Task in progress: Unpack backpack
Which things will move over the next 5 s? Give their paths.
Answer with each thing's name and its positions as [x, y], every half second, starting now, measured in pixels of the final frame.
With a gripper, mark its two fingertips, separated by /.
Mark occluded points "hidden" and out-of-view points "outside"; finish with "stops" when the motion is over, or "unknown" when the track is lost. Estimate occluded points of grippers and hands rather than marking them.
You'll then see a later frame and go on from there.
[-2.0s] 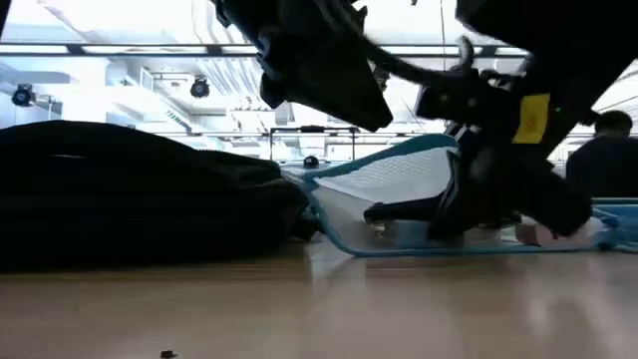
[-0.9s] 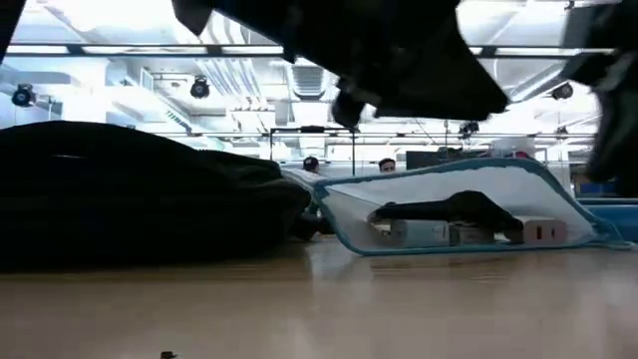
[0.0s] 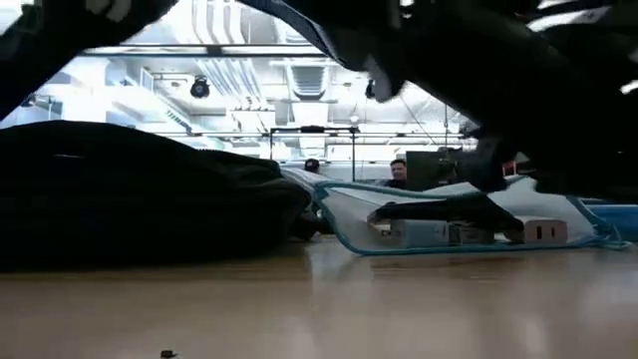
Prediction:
white mesh pouch with blue zipper: [457, 215] [458, 217] [454, 220] [451, 219] [451, 219] [451, 219] [451, 219] [446, 218] stops
black stapler: [447, 215] [443, 223] [436, 227] [433, 227] [433, 227] [433, 227] [433, 227] [431, 226] [425, 225] stops
left gripper: [636, 184]/[623, 194] [626, 212]/[611, 218] [592, 217]/[576, 225] [565, 152]/[547, 153] [531, 168]/[516, 169] [518, 227]/[499, 231] [557, 208]/[546, 212] [622, 197]/[620, 198] [636, 159]/[636, 167] [636, 203]/[636, 211] [636, 260]/[630, 266]
right gripper: outside outside [611, 232]/[636, 236] [606, 234]/[636, 239] [607, 234]/[636, 239] [598, 233]/[626, 238] [577, 231]/[591, 237] [586, 245]/[595, 253] [601, 251]/[609, 260] stops

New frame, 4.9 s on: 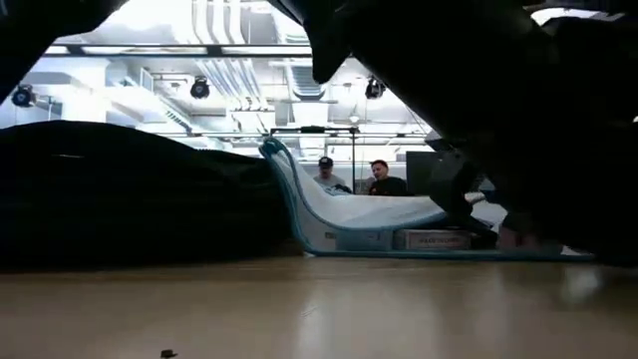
white mesh pouch with blue zipper: [443, 219] [450, 223] [467, 227] [490, 230] [503, 232] [503, 232] [497, 231] [475, 219] [483, 187] [478, 123] [548, 100]
black stapler: [424, 225] hidden hidden hidden hidden hidden hidden hidden hidden [444, 155] [523, 80]
left gripper: [636, 257]/[633, 263] [631, 272]/[617, 275] [502, 274]/[483, 278] [291, 268]/[272, 273] [227, 197]/[209, 202] [299, 76]/[286, 81] [246, 44]/[236, 49] [205, 67]/[196, 74] [194, 69]/[186, 76] [173, 102]/[165, 106] [145, 155]/[130, 155]
right gripper: [603, 254]/[613, 261] outside outside outside outside outside outside [612, 192]/[618, 198] [594, 120]/[600, 128] [529, 24]/[536, 31] outside

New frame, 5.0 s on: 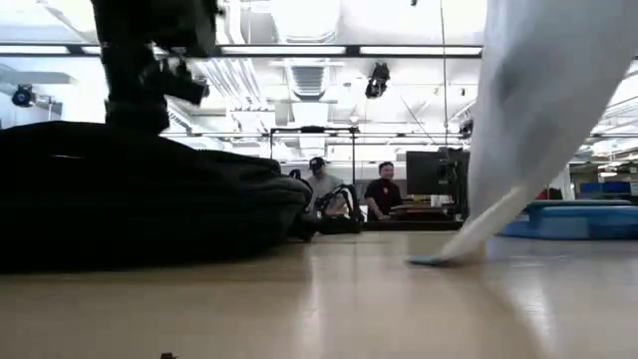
white mesh pouch with blue zipper: [548, 100] [478, 62] [434, 79] [390, 97] [346, 115] [349, 135] hidden hidden hidden hidden hidden
black backpack: [125, 197] [140, 198] [199, 184] [258, 169] [317, 155] [316, 164] [329, 170] [343, 177] [341, 176] [341, 177] [354, 187]
black stapler: [523, 80] [457, 62] hidden hidden hidden hidden hidden hidden hidden hidden hidden
left gripper: [145, 155]/[130, 155] [169, 160]/[155, 160] [203, 111]/[189, 112] [237, 63]/[224, 65] [271, 15]/[259, 18] [298, 45]/[287, 48] [306, 61]/[294, 64] [313, 86]/[301, 89] [317, 88]/[305, 91] [321, 96]/[309, 99] [321, 130]/[309, 133]
right gripper: outside outside outside outside [342, 68]/[354, 76] [339, 127]/[350, 135] [354, 152]/[365, 159] [365, 144]/[377, 150] [356, 155]/[368, 161] [359, 162]/[370, 166] [407, 148]/[417, 146]

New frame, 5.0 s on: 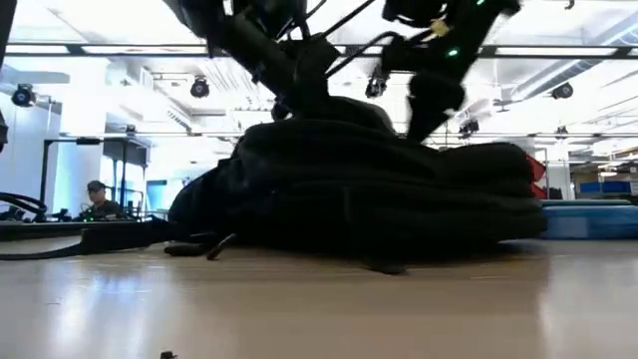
black backpack: [354, 187] [324, 201] [302, 193] [335, 186] [337, 187] [334, 190] [316, 190] [299, 191] [270, 191] [223, 189] [194, 189]
teal notebook: [558, 203] [558, 203] [558, 203] [558, 203] [558, 203] [553, 203] [524, 203] [496, 203] [476, 202] [472, 201] [471, 200]
blue plastic-wrapped pack: [566, 222] [566, 222] [566, 222] [566, 222] [566, 222] [561, 222] [535, 223] [508, 223] [486, 224] [473, 225] [468, 225]
left gripper: [321, 130]/[309, 133] [274, 155]/[261, 158] [277, 114]/[268, 122] [315, 70]/[309, 84] [302, 86]/[294, 96] [284, 113]/[276, 119] [271, 111]/[263, 117] [257, 109]/[249, 115] [247, 94]/[241, 102] [262, 63]/[259, 74] [319, 69]/[314, 79]
right gripper: [407, 148]/[417, 146] [482, 152]/[500, 149] [508, 171]/[538, 167] [523, 178]/[549, 173] [554, 181]/[568, 180] [581, 194]/[591, 194] [558, 199]/[573, 200] [534, 204]/[554, 206] [523, 205]/[542, 205] [528, 194]/[542, 194] [531, 183]/[548, 193]

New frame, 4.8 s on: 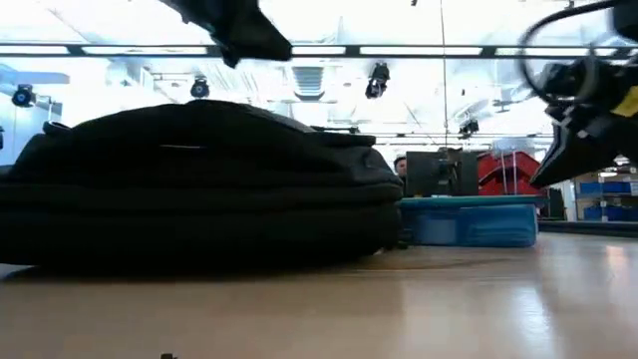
black backpack: [194, 189] [194, 189] [187, 189] [174, 189] [161, 189] [150, 189] [147, 189] [149, 190] [164, 191] [200, 182] [257, 177]
teal notebook: [471, 200] [471, 200] [466, 196] [457, 188] [449, 179] [435, 127] [417, 52] [382, 16] [316, 10] [234, 50] hidden
blue plastic-wrapped pack: [468, 225] [468, 225] [468, 225] [468, 225] [468, 225] [468, 225] [468, 225] [468, 225] [468, 225] [470, 225] [482, 224]
left gripper: [291, 47]/[288, 59] [360, 101]/[354, 109] [390, 141]/[381, 147] [392, 171]/[382, 176] [393, 189]/[382, 194] [309, 53]/[302, 53] [223, 101]/[213, 104] [217, 138]/[202, 140] [232, 133]/[220, 136] [240, 98]/[228, 101] [260, 73]/[248, 77]
right gripper: [530, 183]/[543, 185] [531, 183]/[556, 205] [522, 182]/[545, 206] [505, 181]/[517, 196] [490, 178]/[492, 186] [489, 129]/[494, 136] [471, 66]/[477, 74] [444, 34]/[450, 42] outside [299, 80]/[307, 89] [317, 137]/[330, 148]

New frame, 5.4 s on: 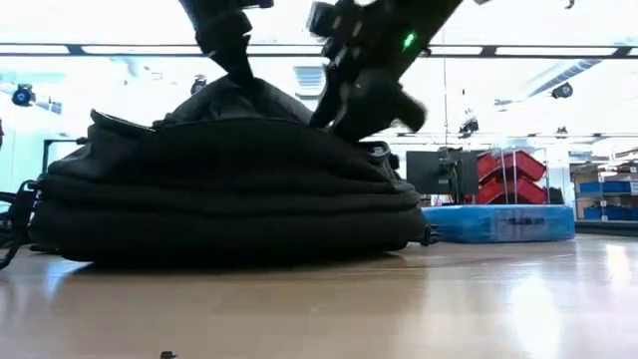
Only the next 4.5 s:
black backpack: [227, 184] [225, 189] [225, 189] [225, 189] [217, 190] [185, 194] [154, 195] [121, 196] [115, 196] [115, 196]
blue plastic-wrapped pack: [496, 223] [496, 223] [496, 223] [492, 224] [470, 223] [449, 221] [438, 225] [431, 226] [436, 210] [436, 186]
left gripper: [253, 85]/[243, 88] [239, 122]/[229, 124] [318, 127]/[310, 129] [382, 146]/[373, 148] [385, 207]/[373, 210] [389, 213]/[377, 216] [373, 211]/[361, 214] [351, 220]/[339, 224] [358, 240]/[346, 244] [365, 240]/[353, 244]
right gripper: [310, 126]/[334, 142] [438, 130]/[443, 133] [465, 164]/[493, 172] [486, 192]/[533, 205] [477, 196]/[530, 211] [464, 196]/[516, 209] [461, 199]/[509, 210] [455, 199]/[509, 213] [436, 177]/[498, 194] [409, 142]/[469, 165]

